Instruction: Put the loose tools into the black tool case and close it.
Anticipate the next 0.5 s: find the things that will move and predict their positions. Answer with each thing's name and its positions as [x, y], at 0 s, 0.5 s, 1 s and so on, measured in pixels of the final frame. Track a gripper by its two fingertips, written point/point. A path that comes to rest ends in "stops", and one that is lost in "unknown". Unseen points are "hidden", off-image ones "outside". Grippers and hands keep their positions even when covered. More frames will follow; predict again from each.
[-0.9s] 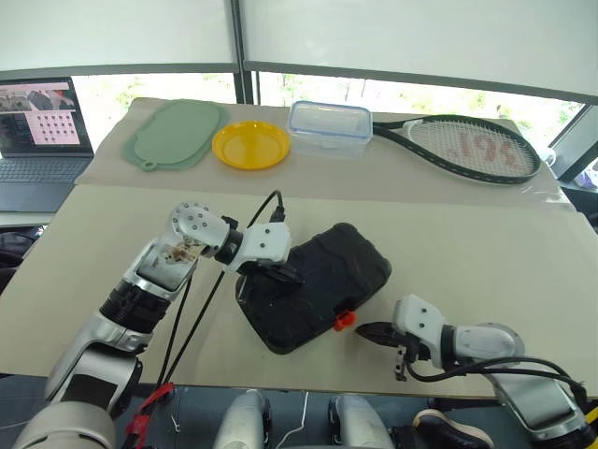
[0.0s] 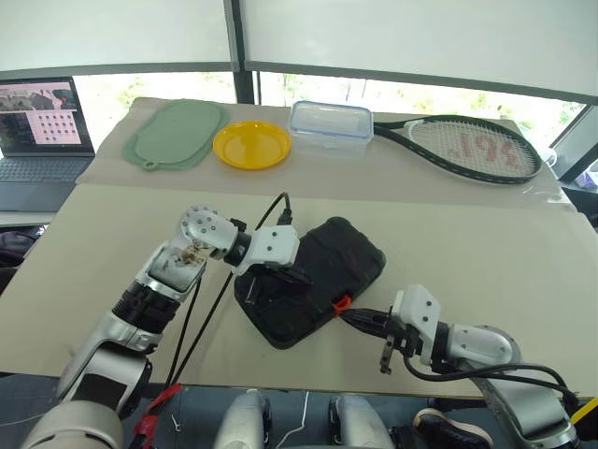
left gripper: [309, 278]/[312, 284] [273, 261]/[276, 277]
right gripper: [340, 312]/[339, 315] [384, 303]/[379, 320]

